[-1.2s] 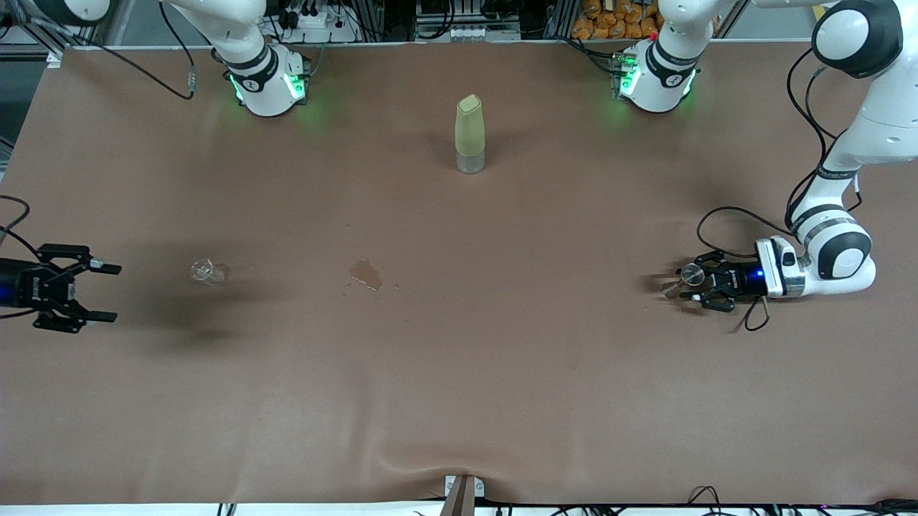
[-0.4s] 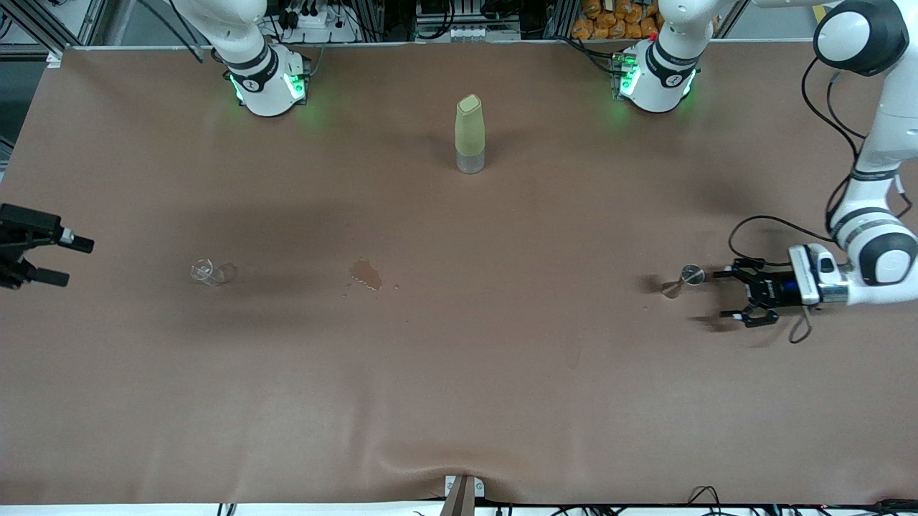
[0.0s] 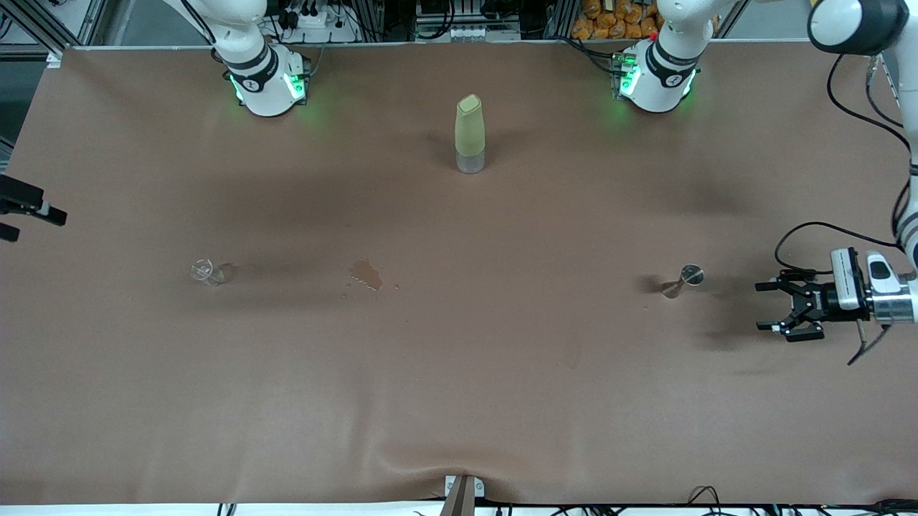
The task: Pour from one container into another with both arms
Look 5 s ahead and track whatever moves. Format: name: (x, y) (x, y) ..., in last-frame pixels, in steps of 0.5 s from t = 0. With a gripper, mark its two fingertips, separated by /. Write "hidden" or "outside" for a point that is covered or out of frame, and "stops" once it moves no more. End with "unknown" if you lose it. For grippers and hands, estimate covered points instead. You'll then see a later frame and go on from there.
robot's left gripper: (755, 289)/(757, 325) (768, 297)/(753, 332) (761, 287)/(733, 320) (741, 270)/(697, 296) (729, 266)/(680, 286) (788, 256)/(742, 277) (801, 239)/(755, 253) (774, 225)/(719, 231) (778, 233)/(726, 243) (787, 231)/(744, 256) (791, 227)/(769, 271)
robot's right gripper: (22, 237)/(66, 221) (7, 189)/(68, 188) (14, 181)/(78, 179) (2, 186)/(64, 184) outside/(50, 191) outside/(50, 190) outside/(51, 194) outside/(56, 197) (1, 201)/(61, 197) (1, 194)/(63, 193) (1, 191)/(62, 191)

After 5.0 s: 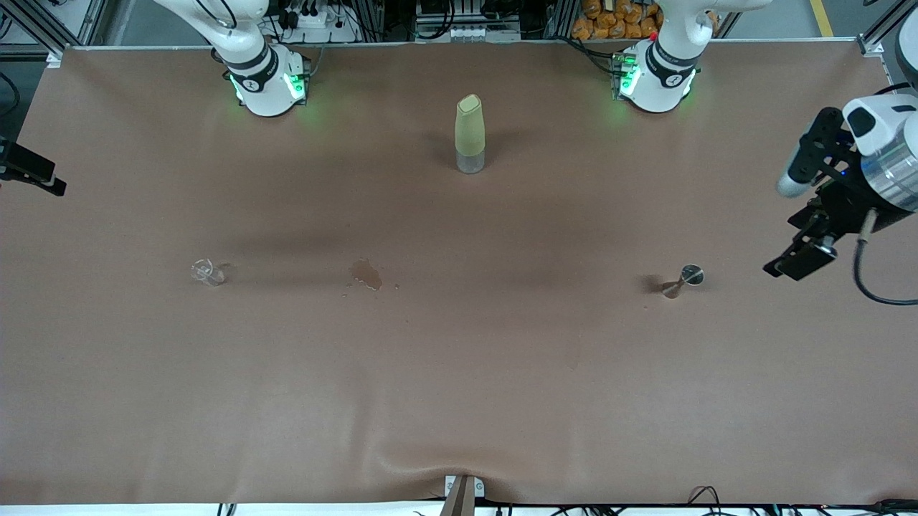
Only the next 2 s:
robot's left gripper: (791, 227)/(770, 272) (788, 225)/(803, 282) (785, 229)/(828, 281) (789, 237)/(849, 273) (787, 250)/(850, 260)

